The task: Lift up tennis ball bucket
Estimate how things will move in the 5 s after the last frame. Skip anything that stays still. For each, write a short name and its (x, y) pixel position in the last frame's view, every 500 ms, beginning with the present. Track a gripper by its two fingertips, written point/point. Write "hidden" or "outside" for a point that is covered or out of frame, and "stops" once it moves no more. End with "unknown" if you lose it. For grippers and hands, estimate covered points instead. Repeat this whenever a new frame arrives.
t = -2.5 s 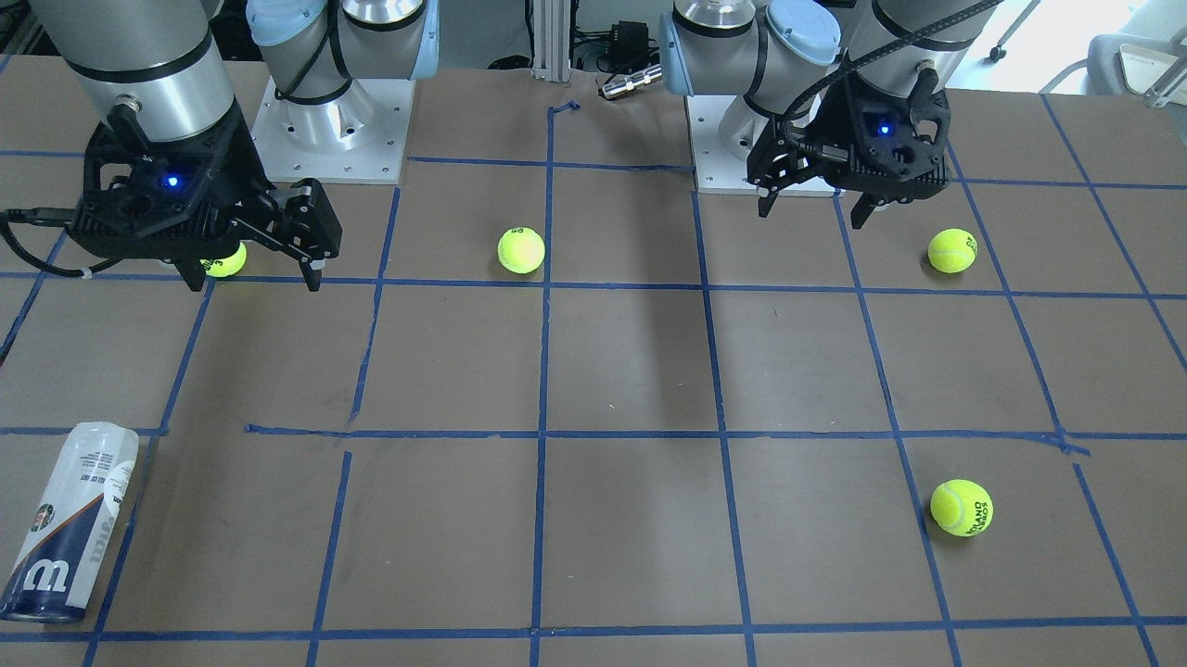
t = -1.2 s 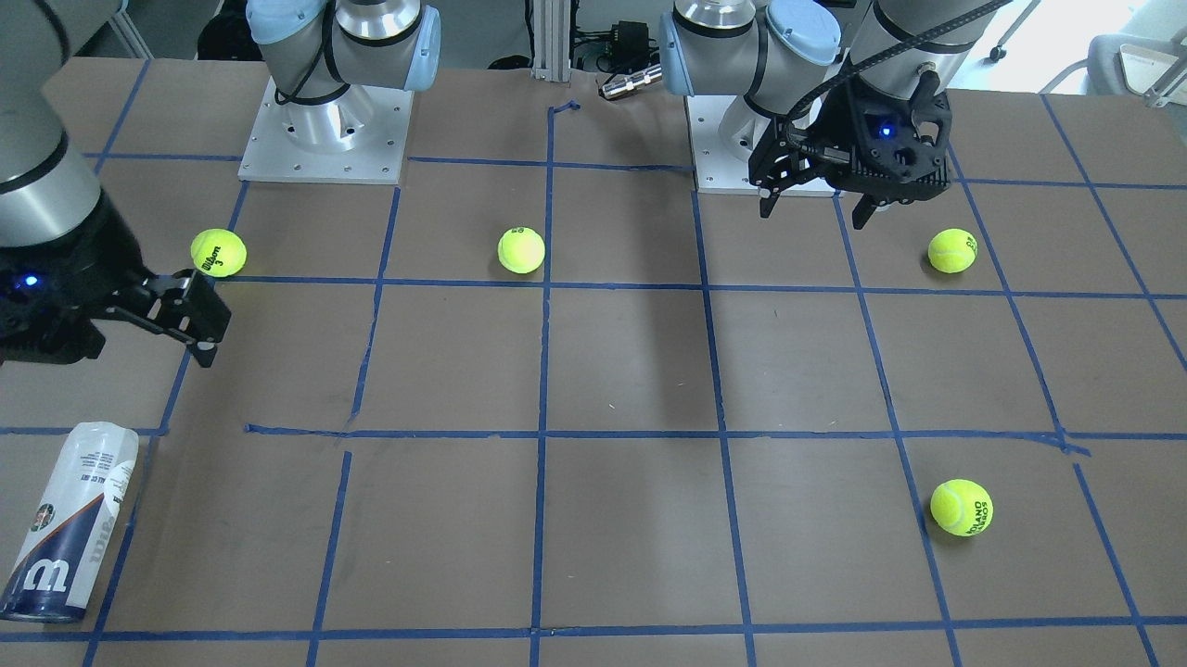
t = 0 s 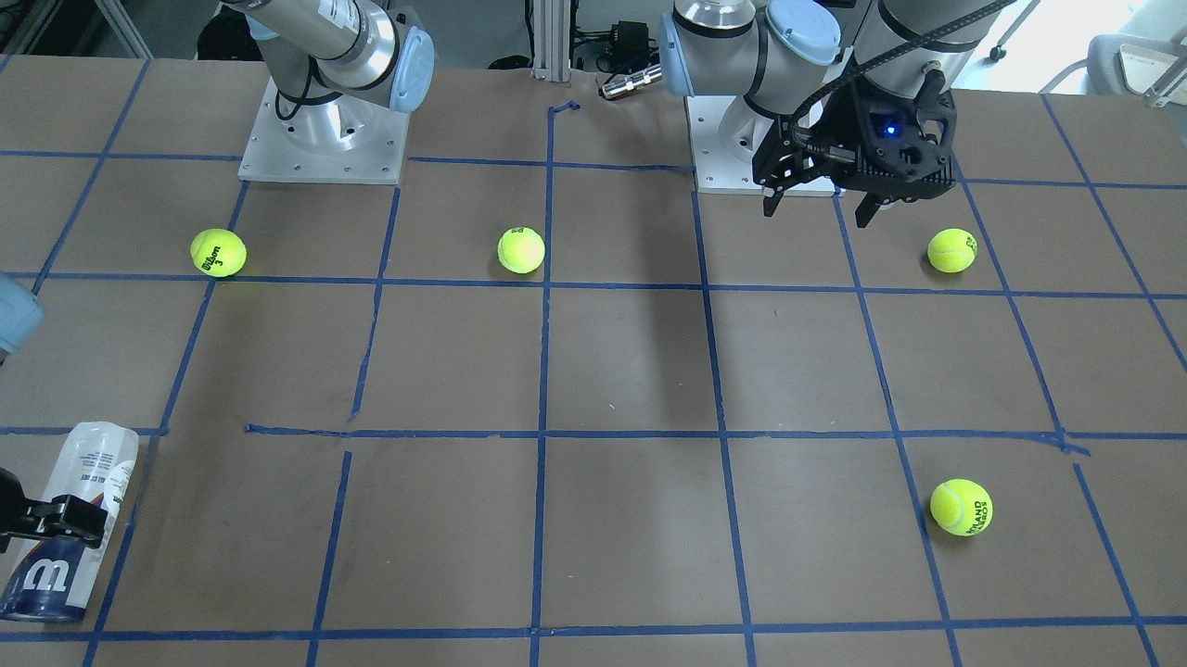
white and blue tennis ball can: (72, 521) (72, 521) (72, 521) (72, 520) (72, 519) (71, 518) (82, 518) (150, 523) (218, 528) (335, 511) (455, 493)
robot's left gripper: (853, 223)/(769, 213) (855, 223)/(770, 214) (856, 224)/(772, 215) (857, 224)/(773, 215) (858, 225)/(773, 216) (858, 226)/(773, 217) (859, 226)/(775, 217) (860, 226)/(776, 217) (890, 223)/(803, 219) (933, 231)/(845, 230) (942, 235)/(856, 228)
robot's right gripper: (96, 541)/(11, 544) (119, 541)/(38, 545) (126, 536)/(48, 541) (130, 534)/(53, 539) (128, 535)/(55, 539) (122, 535)/(60, 538) (116, 534)/(52, 539) (141, 534)/(72, 546) (255, 533)/(192, 556) (404, 509)/(352, 542) (494, 482)/(459, 524)

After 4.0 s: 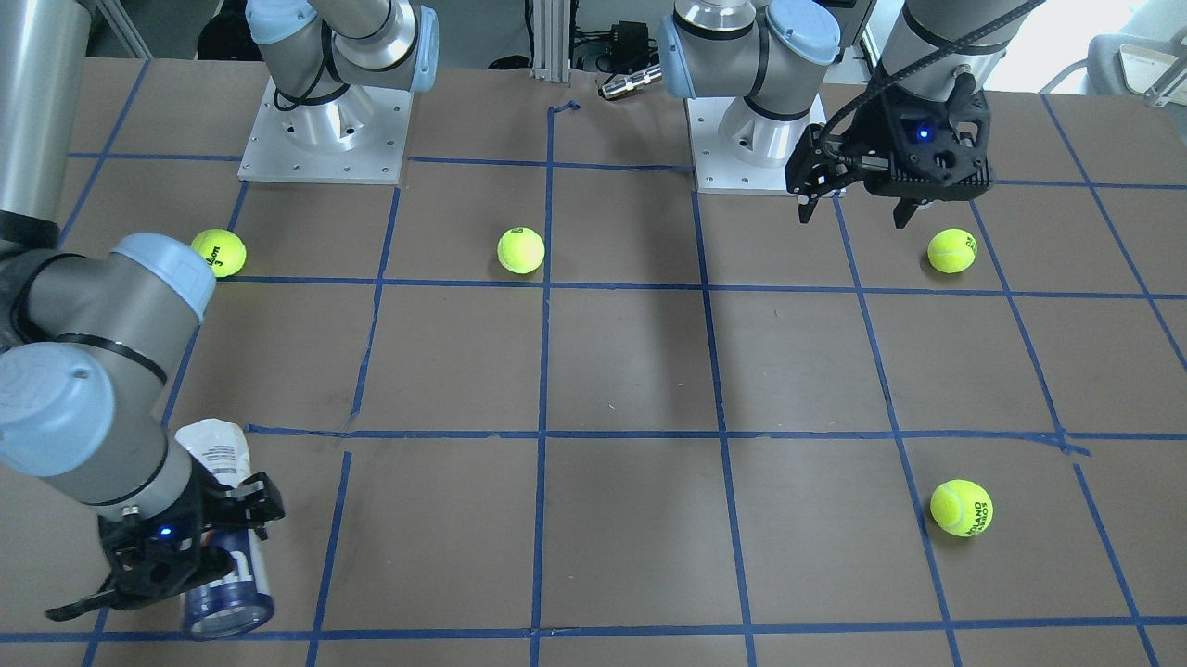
white and blue tennis ball can: (221, 528) (340, 510) (460, 492) (559, 476) (586, 465) (614, 455) (637, 447) (640, 451) stops
robot's left gripper: (893, 223)/(805, 219) (934, 232)/(846, 230) (942, 235)/(856, 228) (943, 246)/(857, 236) (941, 242)/(858, 243) (937, 243)/(855, 246) (940, 246)/(859, 250) (941, 246)/(859, 250) (940, 246)/(859, 250) (936, 251)/(856, 254) (870, 322)/(800, 316)
robot's right gripper: (262, 532)/(199, 555) (410, 508)/(359, 541) (497, 481)/(463, 524) (588, 463)/(574, 508) (625, 435)/(622, 478) (642, 434)/(648, 476) (644, 431)/(651, 479) (650, 422)/(657, 477) (653, 405)/(658, 463) (574, 386)/(559, 455) (439, 340)/(389, 413)

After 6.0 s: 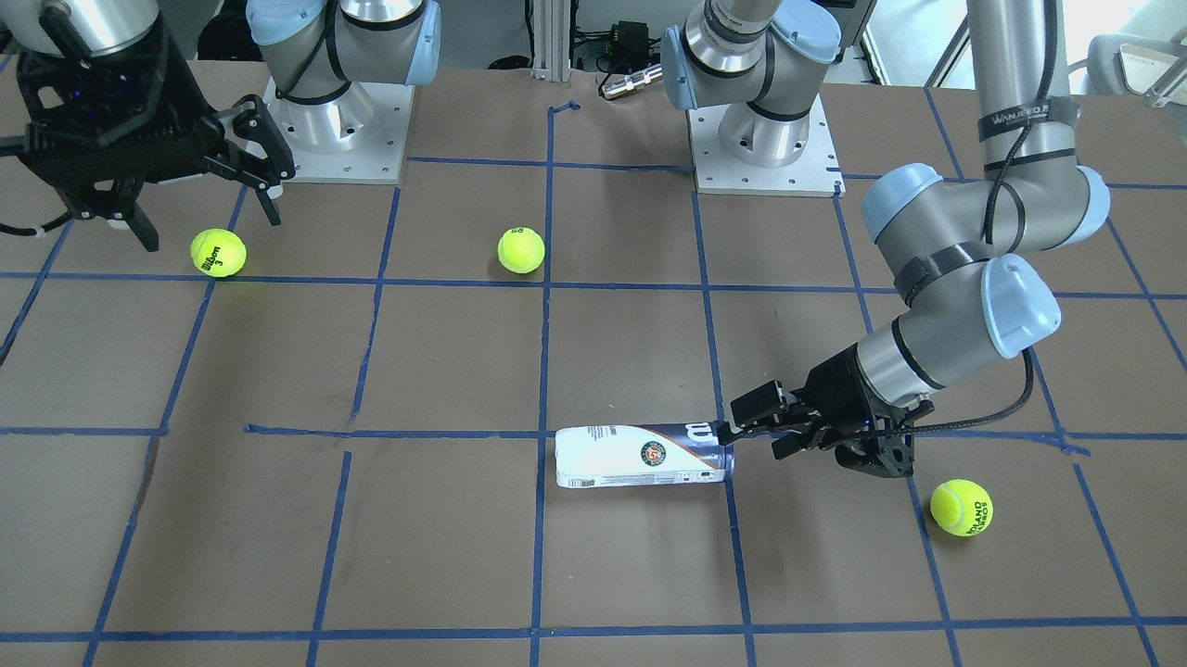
white and blue tennis ball can: (644, 456) (640, 455) (637, 454) (642, 457) (675, 470) (707, 482) (732, 492) (722, 488) (724, 491) stops
robot's left gripper: (770, 452)/(719, 439) (743, 461)/(696, 449) (725, 455)/(680, 443) (702, 451)/(674, 445) (710, 468)/(700, 467) (736, 479)/(734, 479) (744, 473)/(744, 473) (713, 464)/(713, 464) (700, 464)/(700, 464) (692, 464)/(676, 464) (719, 452)/(645, 451)
robot's right gripper: (276, 222)/(165, 246) (314, 207)/(207, 212) (306, 212)/(198, 215) stops

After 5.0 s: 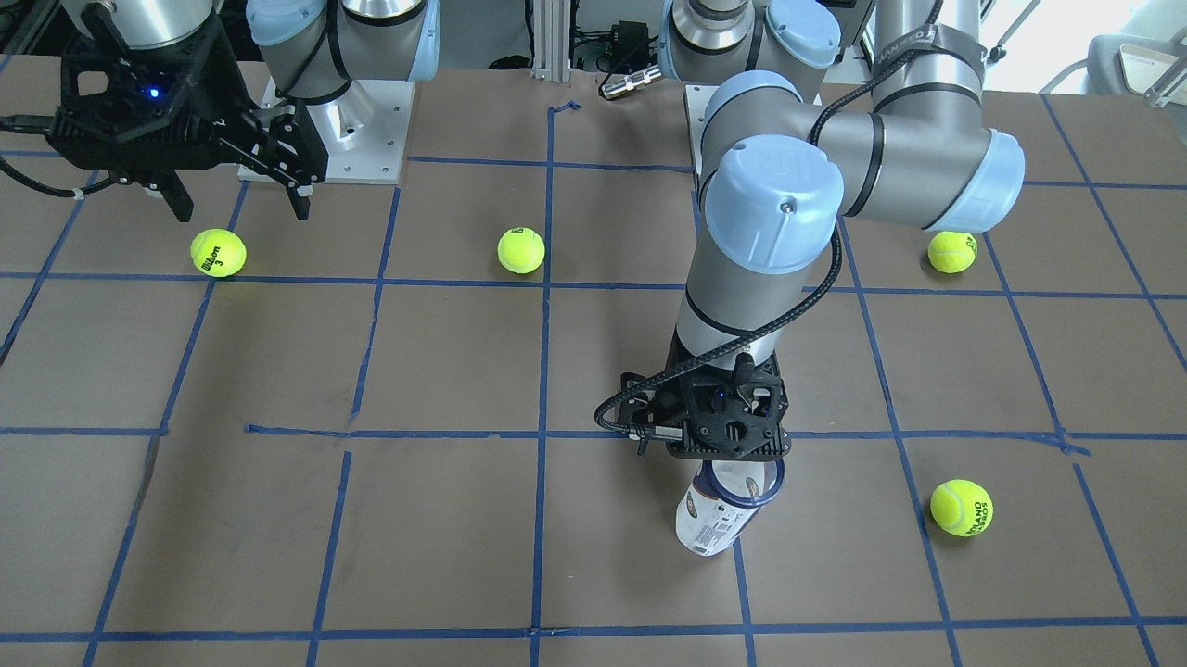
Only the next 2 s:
robot's left gripper: (718, 453)/(646, 451) (736, 439)/(647, 437) (795, 391)/(700, 390) (903, 329)/(808, 328) (914, 293)/(822, 288)

